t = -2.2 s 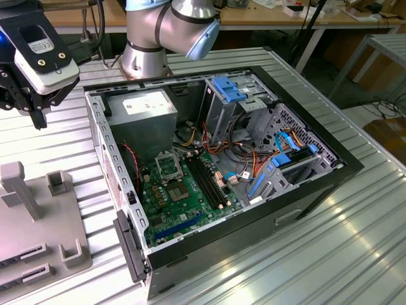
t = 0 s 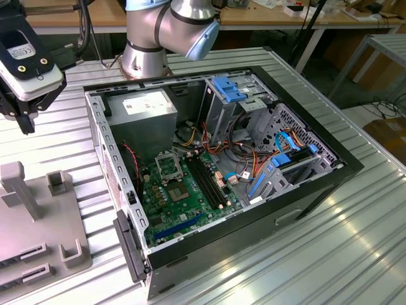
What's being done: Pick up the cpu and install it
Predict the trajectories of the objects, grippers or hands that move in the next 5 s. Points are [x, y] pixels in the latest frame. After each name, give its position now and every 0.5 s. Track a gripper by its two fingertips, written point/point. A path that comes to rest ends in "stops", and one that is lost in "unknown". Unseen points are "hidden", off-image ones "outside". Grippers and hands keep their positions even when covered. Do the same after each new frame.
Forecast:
gripper: [29, 129]/[29, 129] [29, 129]/[28, 129] [28, 129]/[27, 129] [26, 130]/[25, 130] [24, 130]/[24, 130] [23, 130]/[23, 130] [21, 130]/[21, 131] [19, 131]/[19, 131] [18, 131]/[17, 131] [16, 132]/[15, 132] [13, 132]/[12, 132]

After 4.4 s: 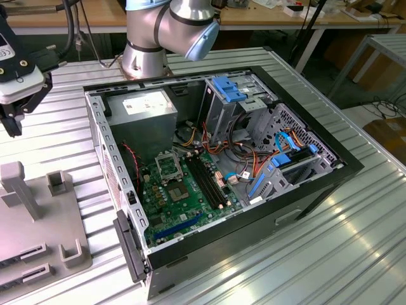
gripper: [16, 131]/[16, 131] [13, 132]/[13, 132] [11, 132]/[11, 132] [9, 133]/[9, 133] [6, 133]/[6, 133] [5, 134]/[4, 134] [2, 134]/[2, 134] [1, 135]/[0, 135] outside outside outside

